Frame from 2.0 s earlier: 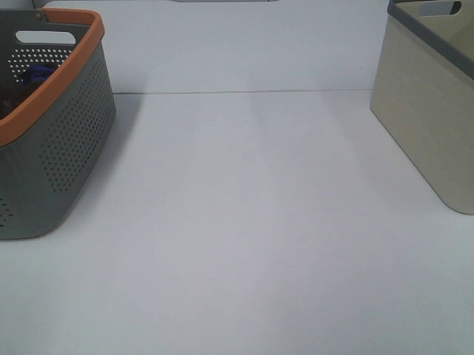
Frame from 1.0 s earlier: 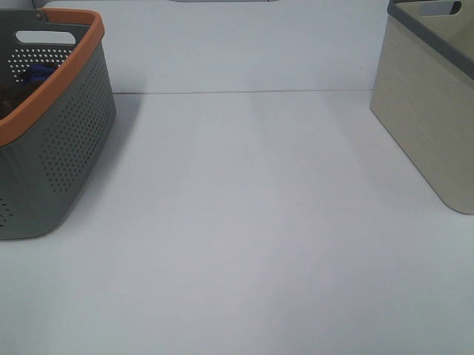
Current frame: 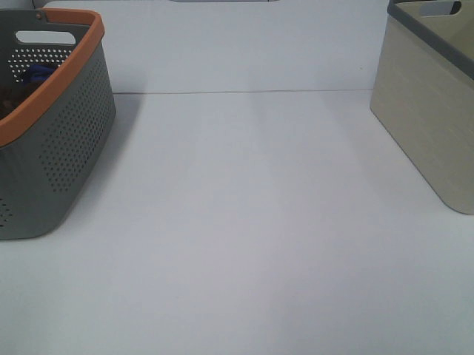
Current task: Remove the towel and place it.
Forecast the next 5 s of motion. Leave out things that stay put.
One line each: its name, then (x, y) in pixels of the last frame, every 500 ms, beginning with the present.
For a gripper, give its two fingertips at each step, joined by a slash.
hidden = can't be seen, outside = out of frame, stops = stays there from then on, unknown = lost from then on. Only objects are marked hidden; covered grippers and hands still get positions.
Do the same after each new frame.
left gripper: outside outside outside outside outside outside outside outside outside (9, 108)/(0, 112) (10, 118)/(2, 122)

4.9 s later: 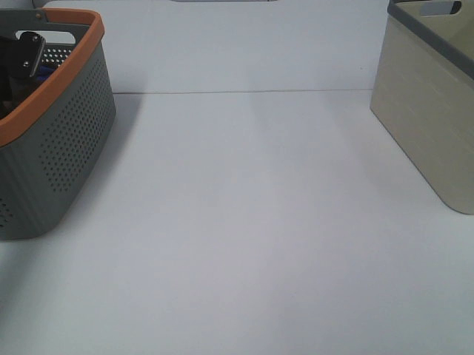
brown towel: (10, 104) (10, 104) (10, 104) (9, 100) (7, 97) (5, 95) (4, 92) (52, 79) (99, 65) (157, 71) (215, 80)
right gripper: outside outside outside outside outside outside outside outside (458, 222)/(473, 207) (422, 171)/(444, 146) (379, 113)/(411, 76)

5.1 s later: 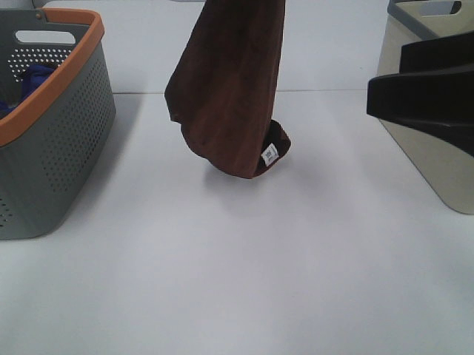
brown towel: (231, 83) (250, 79) (268, 75) (276, 87) (280, 77) (276, 77) (270, 77) (273, 75) (273, 75) (255, 82) (219, 95)
right gripper: (368, 97)/(402, 58) (301, 125)/(339, 87) (233, 152)/(276, 116) (201, 147)/(231, 122) (213, 132)/(234, 108) (233, 115)/(246, 91) (240, 112)/(249, 101) (248, 120)/(253, 114) (250, 126)/(254, 120) (255, 109)/(258, 103) (267, 69)/(271, 62)

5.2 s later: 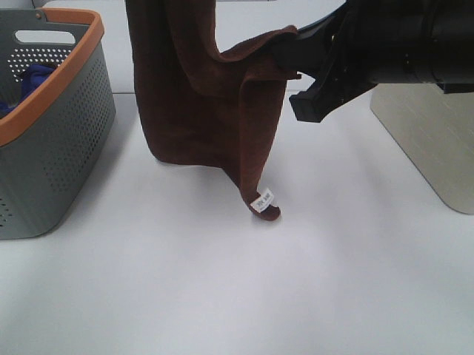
brown towel: (205, 100) (212, 100) (219, 100) (230, 74) (235, 61) (221, 87) (230, 120) (238, 153) (245, 176) (252, 182) (258, 189)
left gripper: outside outside outside outside outside (179, 41)/(175, 44) (171, 96)/(166, 100) (163, 152)/(157, 155) (165, 172)/(158, 176) (182, 139)/(174, 145) (199, 106)/(190, 114)
right gripper: (272, 53)/(276, 46) (276, 50)/(278, 43) (279, 46)/(281, 40) outside outside (312, 74)/(313, 69) (325, 122)/(325, 117) (339, 170)/(336, 165) (348, 181)/(338, 176) (352, 136)/(322, 132) (356, 91)/(307, 88)

